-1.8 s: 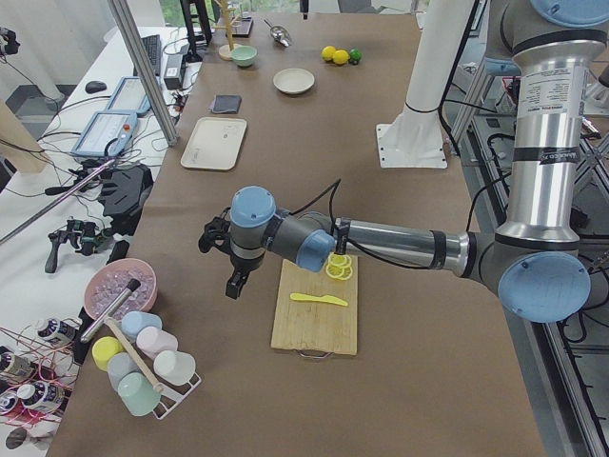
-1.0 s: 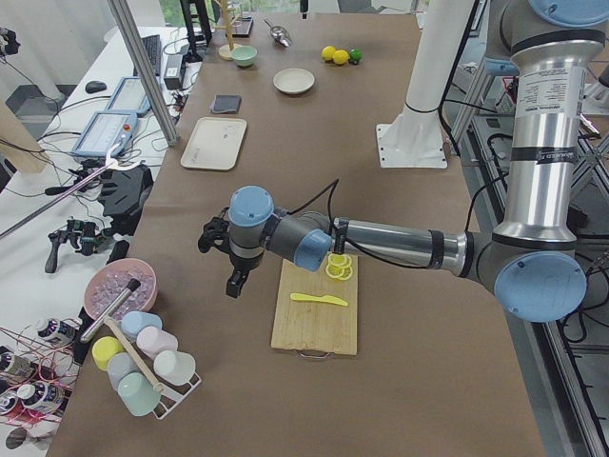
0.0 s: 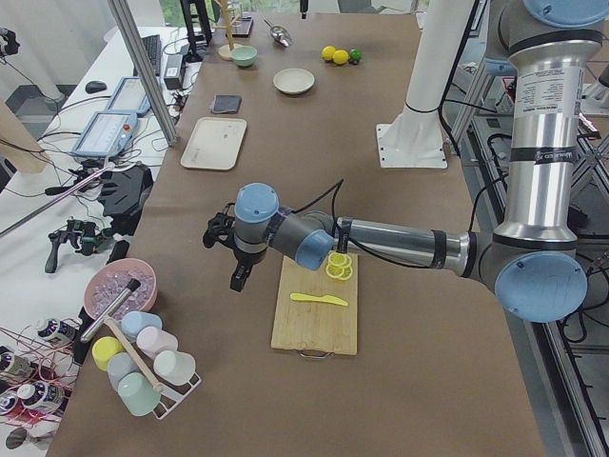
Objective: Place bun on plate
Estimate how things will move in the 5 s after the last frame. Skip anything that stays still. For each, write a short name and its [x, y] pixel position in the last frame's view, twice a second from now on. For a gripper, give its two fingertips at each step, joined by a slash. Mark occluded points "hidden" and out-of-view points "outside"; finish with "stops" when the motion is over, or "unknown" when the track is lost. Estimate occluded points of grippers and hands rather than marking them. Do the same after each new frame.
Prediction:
cream round plate: [293, 81] [293, 81] [293, 81] [293, 81] [293, 81] [293, 81] [291, 83] [290, 84] [289, 89] [295, 113] [301, 137]
robot's left gripper: [240, 287]/[254, 259] [244, 284]/[256, 256] [244, 281]/[256, 253] [247, 279]/[259, 251] [250, 281]/[262, 253] [250, 280]/[262, 252] [250, 279]/[262, 251] [250, 277]/[261, 249] [255, 257]/[260, 230] [272, 252]/[274, 227] [294, 265]/[294, 242]
robot's right gripper: [304, 22]/[302, 14] [304, 23]/[302, 16] [304, 26]/[302, 19] [298, 37]/[297, 31] [289, 60]/[290, 55] [293, 73]/[293, 69] [295, 76]/[295, 74] [294, 76]/[294, 75] [293, 82]/[293, 82] [301, 114]/[301, 113] [309, 130]/[309, 130]

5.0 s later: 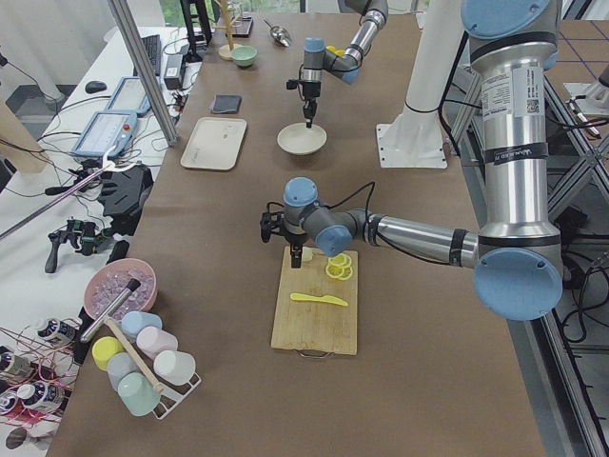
pale bun: [302, 254] [302, 254] [299, 247] [289, 222] [280, 198] [281, 163] [294, 153] [304, 146] stops
robot's left gripper: [295, 267]/[295, 243] [304, 269]/[304, 246] [305, 266]/[305, 250] [304, 252]/[304, 245] [286, 212]/[287, 205] [286, 166]/[286, 160] [301, 150]/[300, 145] [305, 152]/[305, 147] [307, 152]/[306, 143] [300, 148]/[299, 132] [265, 172]/[270, 156]
robot's right gripper: [309, 131]/[310, 130] [310, 134]/[310, 133] [308, 135]/[310, 133] [303, 130]/[308, 126] [287, 106]/[293, 103] [278, 75]/[282, 72] [284, 53]/[285, 47] [291, 45]/[290, 39] [292, 44]/[292, 38] [292, 43]/[292, 37] [292, 34]/[291, 28]

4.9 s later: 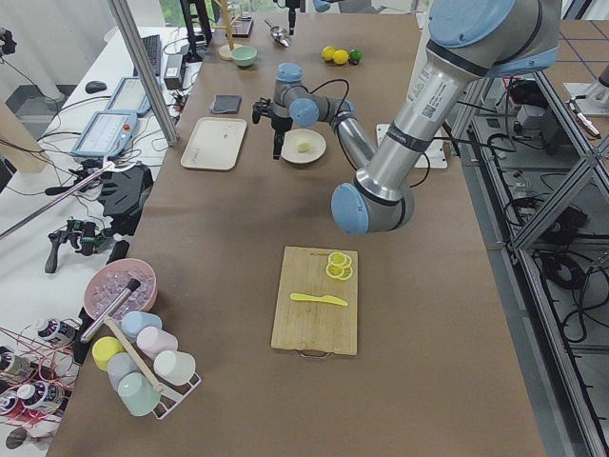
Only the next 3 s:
robot's left gripper: [273, 164]/[277, 148] [234, 217]/[247, 199] [222, 277]/[239, 250] [229, 299]/[243, 268] [234, 306]/[247, 275] [238, 311]/[250, 280] [237, 311]/[250, 280]
robot's right gripper: [291, 37]/[291, 31] [292, 27]/[291, 21] [292, 26]/[291, 20] [291, 22]/[290, 15] stops

